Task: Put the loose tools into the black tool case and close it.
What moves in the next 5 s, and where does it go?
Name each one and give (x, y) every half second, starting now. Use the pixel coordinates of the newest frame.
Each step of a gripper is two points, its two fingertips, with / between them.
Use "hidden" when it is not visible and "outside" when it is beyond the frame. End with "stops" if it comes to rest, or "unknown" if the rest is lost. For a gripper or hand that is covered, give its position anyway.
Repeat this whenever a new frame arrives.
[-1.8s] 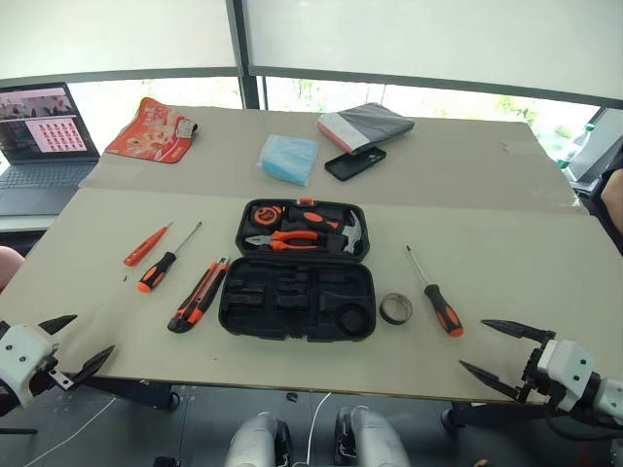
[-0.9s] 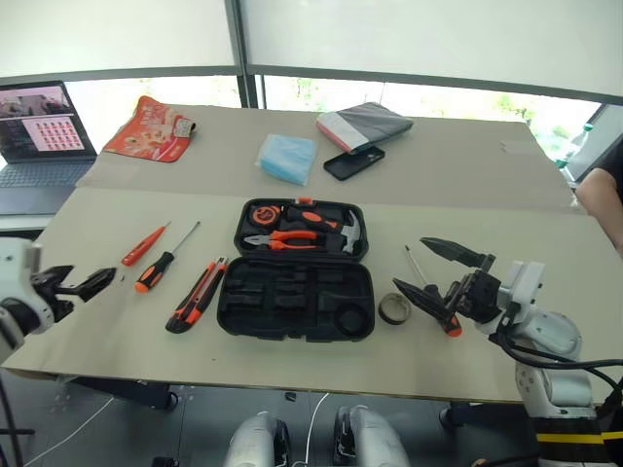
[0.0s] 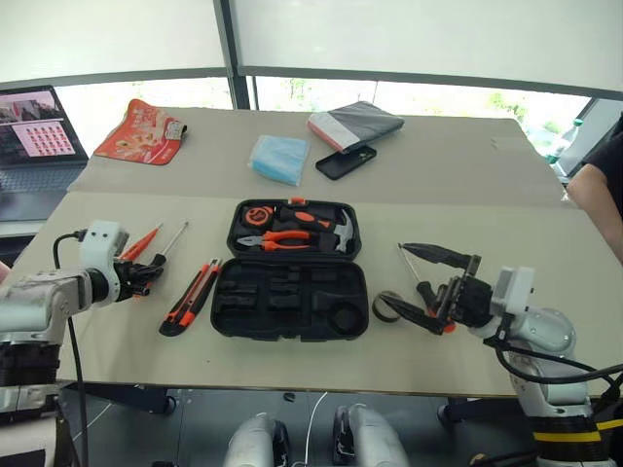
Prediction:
black and orange screwdriver: (154, 266) (261, 240) (275, 270) (282, 270) (283, 270) (288, 270) (289, 271) (286, 272) (283, 272) (284, 272) (279, 273)
black and orange screwdriver: (429, 295) (435, 297) (436, 297) (444, 299) (441, 297) (446, 300) (445, 299) (441, 297) (439, 296) (437, 282) (382, 265)
orange voltage tester pen: (137, 248) (142, 246) (142, 244) (151, 242) (149, 243) (155, 242) (155, 245) (152, 247) (149, 248) (147, 249) (141, 250)
orange and black utility knife: (190, 299) (196, 297) (197, 297) (204, 294) (202, 295) (208, 294) (208, 294) (204, 296) (201, 297) (201, 298) (195, 300)
roll of tape: (387, 306) (393, 307) (394, 308) (401, 309) (398, 307) (403, 309) (402, 309) (399, 308) (397, 307) stops
black tool case: (291, 273) (297, 273) (298, 273) (305, 272) (305, 271) (310, 272) (308, 272) (305, 272) (304, 273) (304, 273) (298, 274)
left gripper: (158, 267)/(164, 270) (265, 238)/(263, 249) (273, 266)/(271, 273) (279, 265)/(277, 272) (285, 256)/(284, 266) (293, 264)/(292, 270) (272, 255)/(277, 284) (247, 255)/(256, 298) (240, 261)/(248, 308) (256, 255)/(263, 301) (236, 254)/(248, 293)
right gripper: (400, 245)/(379, 295) (412, 244)/(394, 297) (392, 249)/(379, 299) (380, 241)/(366, 289) (381, 250)/(366, 295) (391, 250)/(375, 290) (472, 295)/(442, 322) (516, 314)/(477, 334) (485, 303)/(456, 318) (444, 284)/(431, 295) (391, 261)/(385, 276)

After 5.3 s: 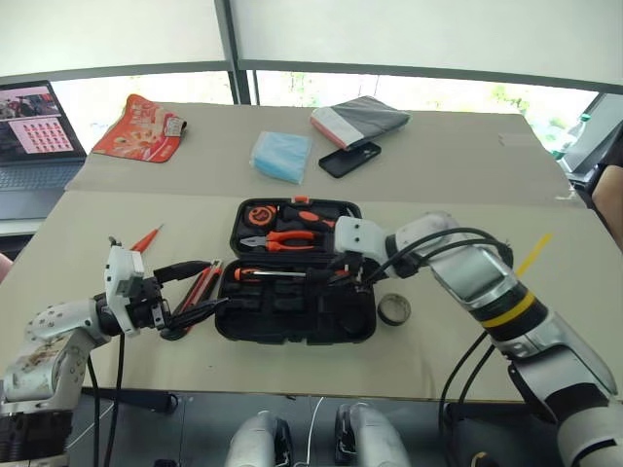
black and orange screwdriver: (276, 274) (273, 274) (269, 274) (267, 275) (262, 276) (264, 276) (276, 275) (268, 279) (268, 277) (272, 274) (276, 273)
black and orange screwdriver: (311, 276) (311, 284) (309, 287) (305, 287) (299, 288) (302, 289) (313, 290) (303, 292) (303, 290) (308, 288) (312, 287)
orange voltage tester pen: (138, 249) (136, 250) (133, 252) (131, 253) (126, 257) (129, 254) (143, 248) (129, 253) (132, 253) (164, 250) (246, 266)
roll of tape: (394, 309) (389, 307) (385, 305) (383, 304) (378, 304) (382, 306) (392, 311) (386, 311) (385, 309) (389, 307) (392, 308)
black tool case: (297, 274) (292, 275) (287, 275) (284, 275) (278, 277) (282, 277) (294, 277) (285, 279) (285, 278) (290, 275) (294, 275)
left gripper: (211, 264)/(229, 300) (210, 267)/(229, 302) (210, 269)/(229, 304) (203, 278)/(225, 312) (176, 290)/(200, 321) (108, 305)/(139, 327) (35, 314)/(78, 314) (121, 240)/(153, 243) (131, 253)/(151, 258) (161, 251)/(163, 256) (231, 262)/(229, 274)
right gripper: (326, 267)/(324, 283) (321, 277)/(320, 290) (312, 282)/(311, 291) (300, 282)/(299, 288) (296, 279)/(295, 285) (322, 264)/(317, 280) (386, 255)/(367, 300) (370, 247)/(347, 295) (369, 241)/(344, 290) (374, 245)/(351, 293) (385, 260)/(370, 311)

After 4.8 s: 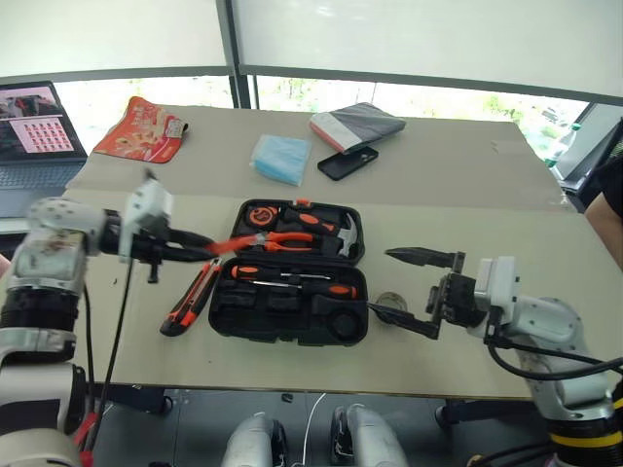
black and orange screwdriver: (311, 287) (314, 287) (314, 287) (315, 287) stops
orange voltage tester pen: (232, 245) (267, 298) stops
orange and black utility knife: (191, 299) (195, 297) (195, 297) (196, 297) (201, 295) (203, 294) (201, 295) (196, 298) (204, 295) (201, 296) (222, 303)
left gripper: (216, 243)/(214, 255) (253, 291)/(250, 303) (254, 290)/(252, 301) (256, 288)/(253, 299) (260, 281)/(255, 292) (269, 268)/(264, 285) (277, 284)/(274, 292) (264, 280)/(262, 285) (105, 315)/(138, 325) (139, 285)/(175, 298) (189, 287)/(213, 301)
right gripper: (384, 252)/(366, 304) (386, 271)/(376, 323) (381, 270)/(369, 320) (377, 270)/(363, 318) (370, 272)/(357, 321) (367, 274)/(354, 322) (367, 274)/(354, 320) (372, 269)/(359, 314) (386, 272)/(373, 318) (382, 266)/(369, 316) (384, 268)/(373, 320)

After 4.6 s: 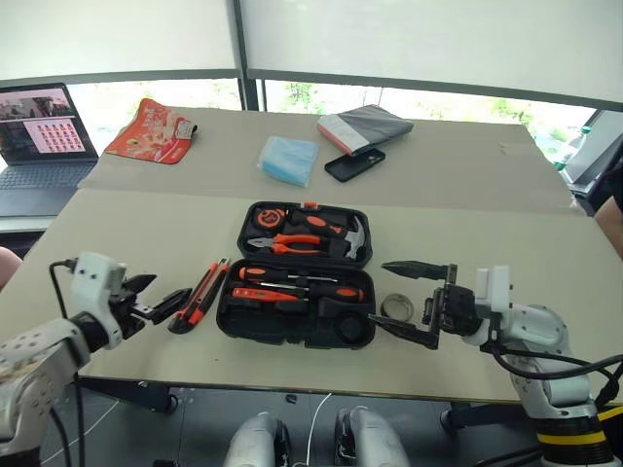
orange and black utility knife: (200, 297) (228, 305) (257, 313) (278, 328) (274, 319) (275, 320) (277, 323) stops
left gripper: (157, 275)/(192, 289) (197, 290)/(218, 304) (237, 304)/(244, 319) (269, 322)/(265, 337) (267, 313)/(263, 329) (270, 303)/(265, 326) (288, 282)/(282, 312) (284, 321)/(282, 328) (287, 318)/(285, 324) (290, 314)/(288, 320) (273, 297)/(275, 324)
right gripper: (381, 265)/(367, 315) (385, 269)/(374, 321) (390, 273)/(381, 326) (393, 288)/(387, 341) (395, 288)/(386, 342) (392, 284)/(385, 337) (386, 286)/(377, 335) (387, 291)/(377, 339) (388, 292)/(378, 339) (389, 293)/(379, 339) (409, 297)/(399, 344)

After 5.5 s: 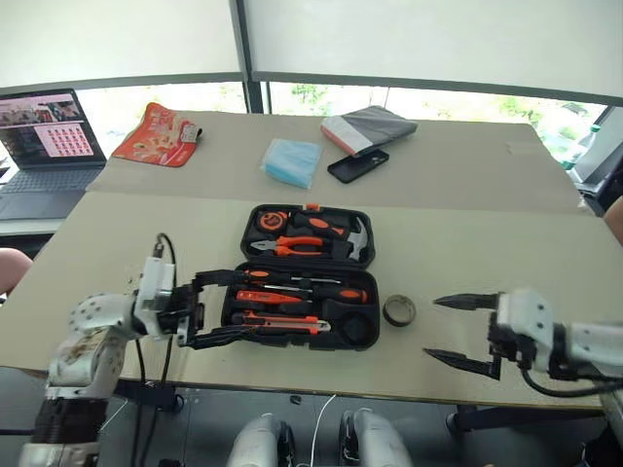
black and orange screwdriver: (285, 278) (287, 278) (286, 278) (288, 279) (289, 279) (287, 278) (281, 279) (289, 287) (296, 298) stops
black and orange screwdriver: (322, 292) (325, 292) (323, 292) (325, 292) (327, 293) (325, 292) (318, 292) (326, 302) (333, 314) stops
orange voltage tester pen: (271, 298) (273, 298) (272, 298) (273, 298) (274, 299) (274, 298) (267, 299) (274, 308) (281, 321) stops
orange and black utility knife: (280, 324) (283, 325) (282, 325) (284, 326) (286, 327) (284, 325) (278, 326) (286, 337) (293, 350) stops
roll of tape: (399, 310) (402, 311) (406, 315) (385, 322) (363, 328) (359, 328) (354, 327) (364, 339) (374, 353) stops
black tool case: (304, 279) (307, 279) (305, 279) (307, 280) (309, 280) (307, 279) (300, 279) (308, 289) (316, 302) stops
left gripper: (251, 275)/(258, 329) (275, 281)/(278, 336) (274, 281)/(277, 337) (270, 289)/(275, 343) (267, 297)/(273, 349) (224, 253)/(240, 283) (235, 253)/(236, 256) (231, 251)/(239, 260) (221, 248)/(239, 264) (245, 252)/(252, 258) (266, 256)/(263, 263)
right gripper: (432, 302)/(422, 349) (397, 305)/(395, 342) (402, 320)/(401, 329) (379, 321)/(381, 337) (356, 321)/(360, 344) (385, 271)/(383, 299) (365, 268)/(365, 270) (391, 263)/(383, 272) (425, 257)/(407, 275) (383, 255)/(381, 261) (375, 265)/(374, 271)

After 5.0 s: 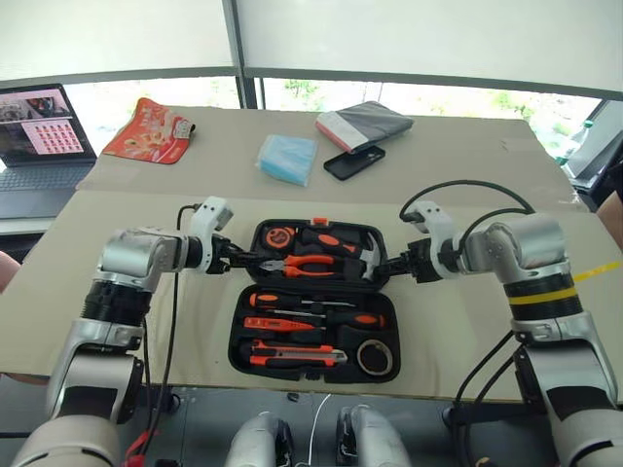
black and orange screwdriver: (295, 302) (298, 290) (297, 289) hidden hidden hidden hidden hidden hidden hidden hidden
black and orange screwdriver: (332, 317) (333, 301) (332, 298) hidden hidden hidden hidden hidden hidden hidden hidden
orange voltage tester pen: (280, 325) (283, 307) (285, 310) hidden hidden hidden hidden hidden hidden hidden hidden
orange and black utility knife: (294, 355) (297, 332) (301, 336) hidden hidden hidden hidden hidden hidden hidden hidden
roll of tape: (375, 357) (379, 332) (378, 329) hidden hidden hidden hidden hidden hidden hidden hidden
black tool case: (316, 305) (318, 280) (320, 282) (330, 315) (328, 315) (325, 307) (308, 280) (305, 278) (303, 278) stops
left gripper: (266, 256)/(263, 263) (268, 247)/(265, 254) (243, 257)/(245, 263) (197, 280)/(217, 315) (255, 251)/(259, 259) (257, 271)/(259, 276) (245, 269)/(245, 273) (300, 256)/(300, 259) (319, 260)/(319, 263) (321, 269)/(321, 272) (317, 271)/(317, 274)
right gripper: (375, 265)/(374, 271) (375, 253)/(374, 259) (391, 254)/(388, 260) (428, 278)/(415, 310) (401, 348)/(400, 352) (363, 348)/(362, 351) (358, 304)/(358, 308) (375, 316)/(375, 320) (367, 317)/(367, 320) (348, 309)/(348, 313) (349, 313)/(349, 317)

